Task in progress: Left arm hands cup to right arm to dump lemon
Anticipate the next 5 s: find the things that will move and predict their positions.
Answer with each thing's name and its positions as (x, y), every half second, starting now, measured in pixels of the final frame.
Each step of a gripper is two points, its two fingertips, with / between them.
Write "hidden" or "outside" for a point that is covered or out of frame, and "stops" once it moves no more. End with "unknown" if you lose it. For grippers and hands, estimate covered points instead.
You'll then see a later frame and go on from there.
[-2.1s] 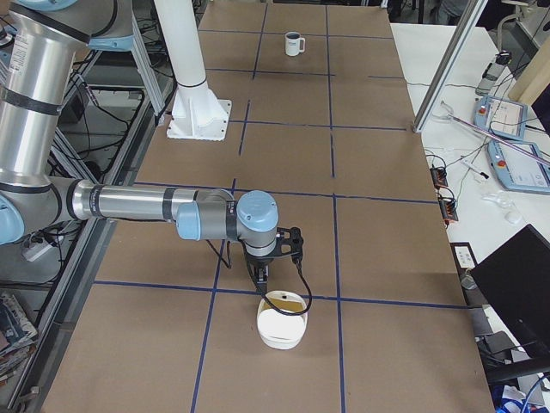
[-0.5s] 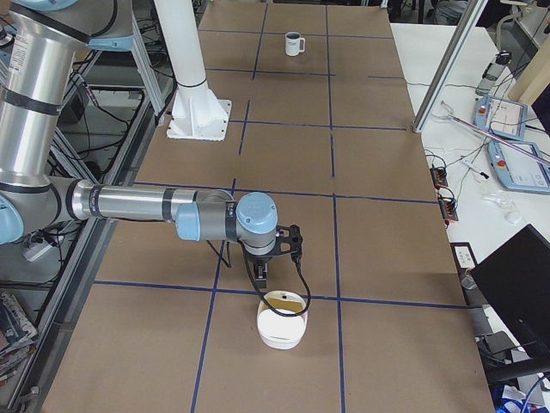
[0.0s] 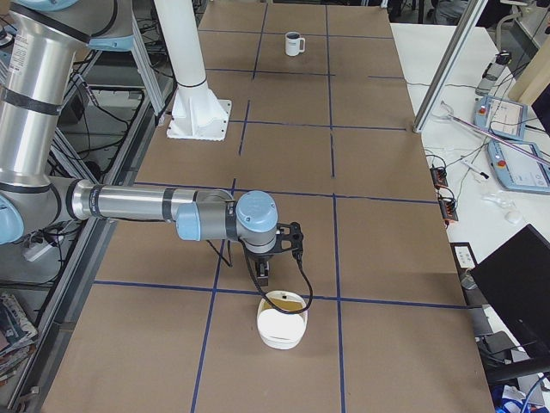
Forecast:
white mug: (294, 44) (294, 44) (294, 44) (294, 44) (294, 44) (294, 44) (300, 43) (307, 45) (313, 51) (312, 61) (309, 73)
robot's left gripper: outside outside/(290, 0) (294, 9)/(291, 13) (294, 24)/(291, 30) (292, 31)/(289, 38) (293, 37)/(292, 41) (297, 38)/(297, 38) (310, 38)/(310, 38) (312, 45)/(312, 46) (321, 55)/(321, 55) (314, 69)/(314, 69)
robot's right gripper: (262, 249)/(264, 279) (262, 245)/(264, 274) (263, 239)/(267, 267) (263, 234)/(270, 262) (263, 233)/(269, 260) (263, 233)/(269, 260) (270, 214)/(277, 240) (292, 165)/(301, 185) (296, 126)/(304, 142) (284, 96)/(293, 109) (287, 88)/(295, 100)

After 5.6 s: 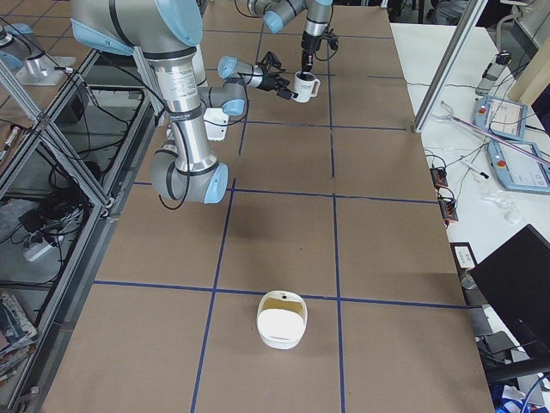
white mug: (305, 87) (302, 87) (299, 88) (295, 90) (292, 91) (291, 105) (291, 127) (290, 151) (290, 175) (299, 188) (307, 200)
yellow-green lemon: hidden hidden hidden hidden hidden hidden (289, 135) (288, 152) (288, 176) (296, 190) (305, 201)
robot's left gripper: (302, 80)/(302, 81) (298, 81)/(298, 82) (295, 80)/(295, 81) (290, 81)/(290, 81) (289, 72)/(290, 77) (295, 62)/(297, 70) (297, 57)/(300, 65) stops
robot's right gripper: (290, 85)/(297, 97) (290, 85)/(298, 97) (291, 86)/(298, 97) (291, 89)/(298, 99) (289, 94)/(296, 103) (289, 93)/(295, 104) (290, 118)/(294, 135) (284, 154)/(289, 175) (284, 179)/(288, 201) (298, 181)/(302, 203) (309, 190)/(312, 213)

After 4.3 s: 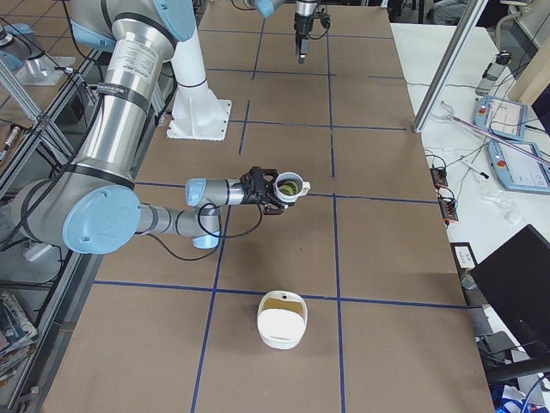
white mug: (290, 187) (308, 190) (305, 213) (299, 235) (291, 254) (283, 273) (284, 276) (287, 274) (290, 273) (306, 256) (327, 235)
yellow-green lemon: (288, 188) (305, 191) (302, 213) hidden hidden hidden hidden hidden hidden hidden hidden
robot's right gripper: (291, 181)/(295, 203) (307, 184)/(310, 206) (307, 199)/(307, 223) (297, 229)/(293, 255) (292, 249)/(281, 271) (292, 262)/(278, 277) (301, 267)/(286, 271) (304, 270)/(290, 261) (303, 274)/(290, 260) (311, 259)/(296, 247) (335, 241)/(318, 237)

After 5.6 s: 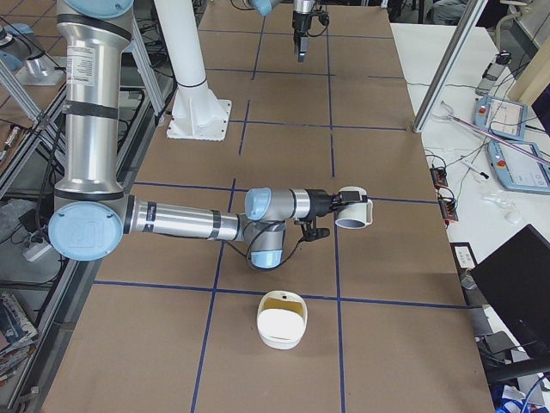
white mug: (352, 208) (350, 171) (340, 138) (325, 107) (313, 94) (306, 91) (305, 88) (304, 87) stops
robot's left gripper: (296, 56)/(300, 64) (296, 56)/(300, 64) (298, 57)/(302, 64) (304, 60)/(308, 66) (303, 59)/(308, 68) (302, 64)/(309, 73) (302, 69)/(307, 77) (302, 71)/(307, 79) (301, 72)/(305, 79) stops
robot's right gripper: (367, 199)/(350, 206) (361, 157)/(351, 176) (343, 121)/(343, 141) (325, 101)/(328, 118) (310, 93)/(313, 107) (307, 90)/(310, 102) (306, 86)/(310, 98) stops

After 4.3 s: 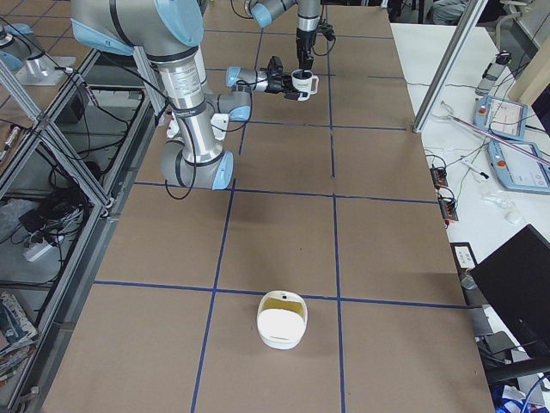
white mug: (302, 85) (303, 84) (304, 83) (304, 76) (299, 62) (293, 51) (296, 47) (300, 44) stops
robot's left gripper: (300, 73)/(304, 79) (300, 74)/(302, 78) (300, 76)/(300, 77) (299, 70)/(300, 71) (295, 54)/(295, 54) (290, 38)/(290, 39) (303, 32)/(303, 33) (303, 34)/(303, 35) stops
robot's right gripper: (303, 85)/(308, 95) (304, 85)/(308, 95) (303, 85)/(308, 96) (300, 95)/(305, 106) (297, 109)/(302, 120) (306, 124)/(313, 136) (326, 137)/(334, 152) (338, 152)/(345, 171) (333, 157)/(341, 177) (332, 154)/(340, 174) (330, 152)/(339, 173)

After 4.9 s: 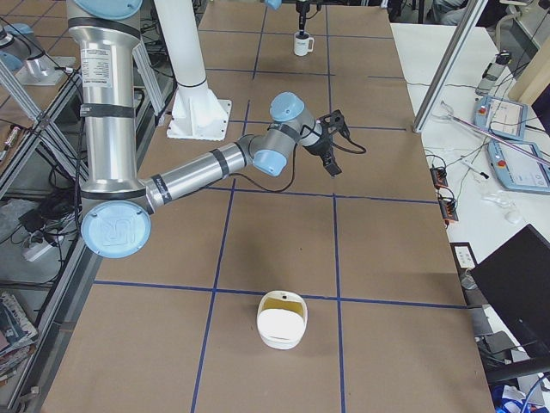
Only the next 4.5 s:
robot's left gripper: (301, 36)/(301, 37) (303, 26)/(302, 32) (311, 2)/(310, 7) outside outside outside stops
robot's right gripper: (331, 152)/(339, 172) (327, 158)/(334, 181) (311, 193)/(317, 218) (279, 220)/(281, 248) (259, 229)/(260, 258) (247, 234)/(248, 264) (246, 242)/(248, 271) (247, 243)/(249, 273) (247, 244)/(248, 273) (253, 240)/(253, 270)

